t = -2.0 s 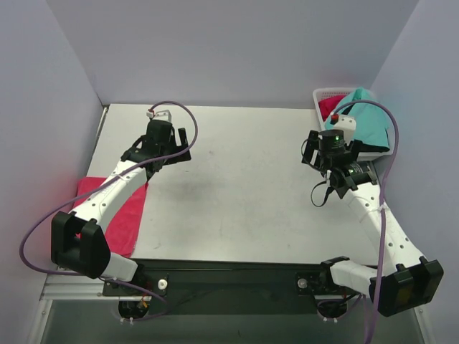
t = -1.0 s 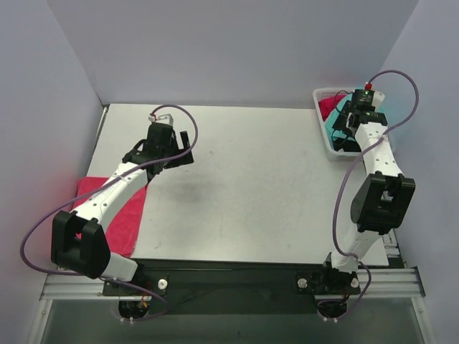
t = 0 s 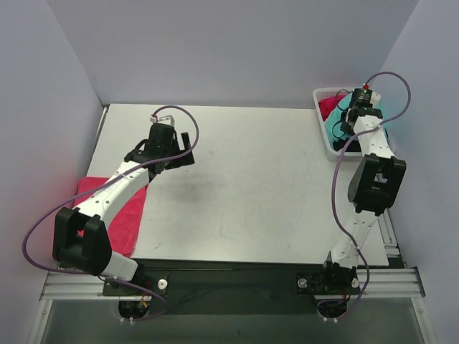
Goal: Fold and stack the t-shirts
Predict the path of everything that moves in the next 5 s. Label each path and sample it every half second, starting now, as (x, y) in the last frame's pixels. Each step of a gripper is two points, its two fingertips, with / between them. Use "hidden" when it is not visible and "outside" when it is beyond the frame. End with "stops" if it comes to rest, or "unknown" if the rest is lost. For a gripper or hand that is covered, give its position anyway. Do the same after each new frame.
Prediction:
teal t-shirt: (359, 120) (357, 119) (357, 119) (358, 120) (358, 120) (358, 120) (358, 120) (352, 111) (338, 106) (300, 119) (243, 164)
black t-shirt: (361, 140) (361, 140) (361, 140) (361, 140) (361, 140) (361, 140) (361, 140) (357, 139) (350, 148) (345, 164) (344, 173)
right gripper: (355, 107)/(359, 108) (355, 101)/(360, 102) (353, 101)/(361, 103) (347, 107)/(362, 109) (351, 107)/(356, 108) (346, 102)/(350, 104) (343, 100)/(347, 101) (343, 72)/(347, 73) (337, 50)/(341, 50) (298, 52)/(301, 50) (260, 82)/(263, 80)

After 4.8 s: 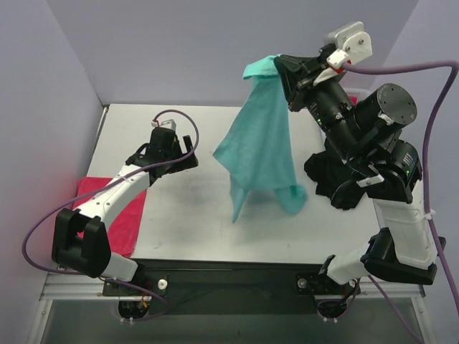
teal t-shirt: (262, 143) (214, 197) (232, 197) (244, 196) stops
black t-shirt: (343, 175) (347, 171) (347, 171) (347, 171) (347, 171) (347, 171) (347, 171) (347, 171) (346, 171) (334, 163) (331, 144)
left gripper: (162, 136)/(186, 136) (161, 138)/(185, 138) (161, 142)/(184, 141) (164, 148)/(187, 147) (175, 163)/(194, 162) stops
right gripper: (275, 59)/(278, 57) (237, 118)/(240, 116) (251, 122)/(272, 120) (295, 125)/(328, 131) (309, 153)/(335, 157) (314, 160)/(335, 163) (318, 160)/(332, 162) (324, 159)/(329, 160) (326, 158)/(331, 159) (331, 138)/(336, 139) (339, 102)/(344, 104)

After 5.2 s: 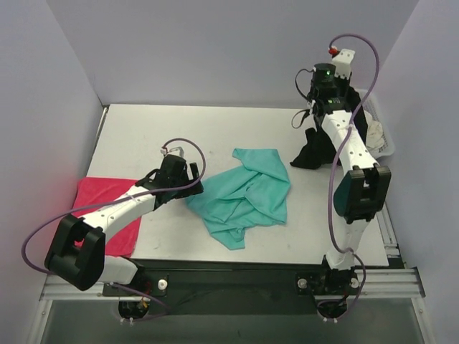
black t-shirt: (333, 133) (355, 96) (362, 107) (352, 125) stops
left gripper: (174, 165)/(193, 163) (176, 167)/(195, 166) (178, 168)/(196, 167) (178, 167)/(196, 166) (178, 167)/(195, 165) (182, 171)/(193, 170) (185, 178)/(193, 178) (189, 186)/(193, 186) (188, 186)/(192, 186) (186, 185)/(190, 185) (182, 182)/(187, 182)
right gripper: (344, 85)/(348, 87) (376, 48)/(379, 51) (361, 58)/(374, 59) (322, 73)/(348, 75) (334, 64)/(368, 67) (302, 108)/(344, 98) (273, 140)/(307, 131) (245, 171)/(269, 163) (229, 178)/(248, 171) (235, 183)/(239, 181) (248, 183)/(252, 181)

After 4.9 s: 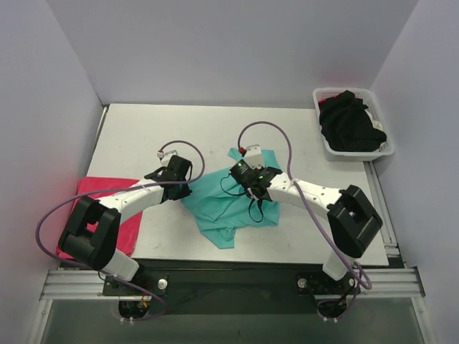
teal t-shirt: (236, 197) (237, 197) (238, 197) (239, 198) (237, 201) (227, 204) (230, 198) (241, 188) stops
left gripper: (183, 183)/(186, 183) (179, 174)/(189, 173) (187, 178)/(197, 176) (189, 180)/(196, 179) (183, 179)/(186, 179) (165, 165)/(167, 166) (167, 154)/(171, 155) (171, 124)/(182, 124) (196, 158)/(209, 156) (207, 199)/(219, 200) (222, 215)/(234, 218)
right gripper: (245, 183)/(249, 181) (272, 183)/(276, 181) (275, 186)/(279, 183) (279, 186)/(282, 184) (288, 186)/(291, 183) (307, 186)/(309, 184) (309, 187)/(311, 184) (308, 188)/(311, 185) (305, 186)/(308, 184) stops

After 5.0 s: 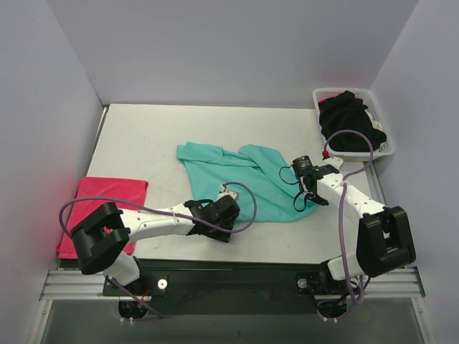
teal t-shirt: (242, 187) (242, 187) (242, 188) (242, 188) (249, 177) (242, 162) (234, 165) (227, 149) (210, 140) (207, 159) (224, 199)
left gripper: (222, 215)/(234, 218) (224, 219)/(233, 221) (227, 223)/(232, 225) (225, 225)/(228, 227) (187, 172)/(190, 173) (157, 129)/(159, 131) (123, 103)/(124, 106) (129, 76)/(131, 79) (91, 77)/(94, 79) (50, 80)/(53, 82) (149, 114)/(152, 115)
right gripper: (303, 188)/(307, 186) (304, 189)/(307, 187) (304, 190)/(308, 188) (306, 191)/(310, 188) (316, 183)/(318, 181) (333, 156)/(335, 153) (348, 138)/(350, 134) (333, 122)/(335, 119) (339, 128)/(341, 125) (361, 135)/(364, 132) (323, 155)/(326, 153)

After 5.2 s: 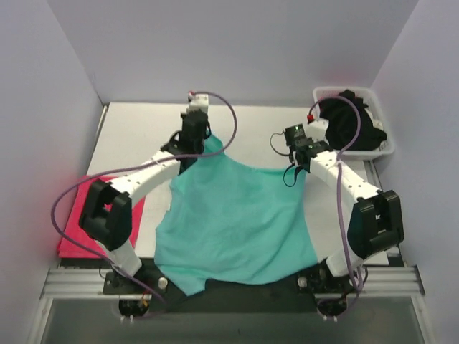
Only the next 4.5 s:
teal t-shirt: (232, 219) (237, 189) (239, 177) (239, 177) (239, 177) (239, 177) (239, 177) (238, 178) stops
left gripper: (205, 134)/(209, 135) (189, 98)/(207, 98) (177, 100)/(201, 100) (168, 129)/(192, 127) (171, 180)/(193, 177) (167, 212)/(185, 208) (171, 223)/(184, 220) (173, 227)/(180, 225) (170, 229)/(175, 227) (169, 229)/(173, 228)
right gripper: (300, 168)/(303, 166) (304, 137)/(311, 138) (301, 135)/(317, 137) (294, 151)/(321, 154) (300, 173)/(328, 177) (302, 178)/(330, 183) (302, 179)/(329, 183) (304, 185)/(328, 189) (308, 194)/(327, 200) (313, 209)/(328, 214)

